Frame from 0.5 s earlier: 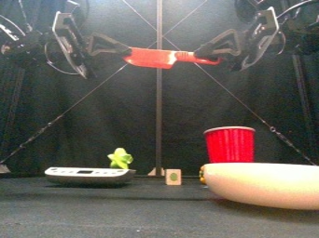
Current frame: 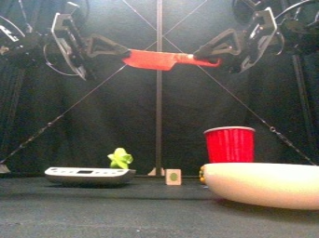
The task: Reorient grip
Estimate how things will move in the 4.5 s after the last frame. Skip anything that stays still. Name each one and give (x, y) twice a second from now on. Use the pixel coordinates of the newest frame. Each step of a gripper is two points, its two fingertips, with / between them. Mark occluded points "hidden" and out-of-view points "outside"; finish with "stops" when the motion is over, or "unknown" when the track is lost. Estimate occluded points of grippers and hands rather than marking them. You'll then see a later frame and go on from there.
red plastic knife: (167, 60) (156, 72) (146, 85) (137, 97) (135, 111) (133, 124) (131, 124) (129, 120) stops
left gripper: (131, 53)/(129, 56) (123, 64)/(122, 66) (116, 75)/(115, 76) (110, 86)/(109, 87) (109, 99)/(108, 100) (108, 112)/(107, 113) (106, 112)/(104, 113) (102, 109)/(101, 110) stops
right gripper: (193, 55)/(195, 59) (188, 67)/(188, 66) (182, 78)/(181, 72) (178, 89)/(175, 79) (177, 96)/(173, 88) (176, 104)/(171, 97) (170, 107)/(166, 101) (164, 108)/(161, 103) (162, 115)/(159, 111) (161, 124)/(158, 121)

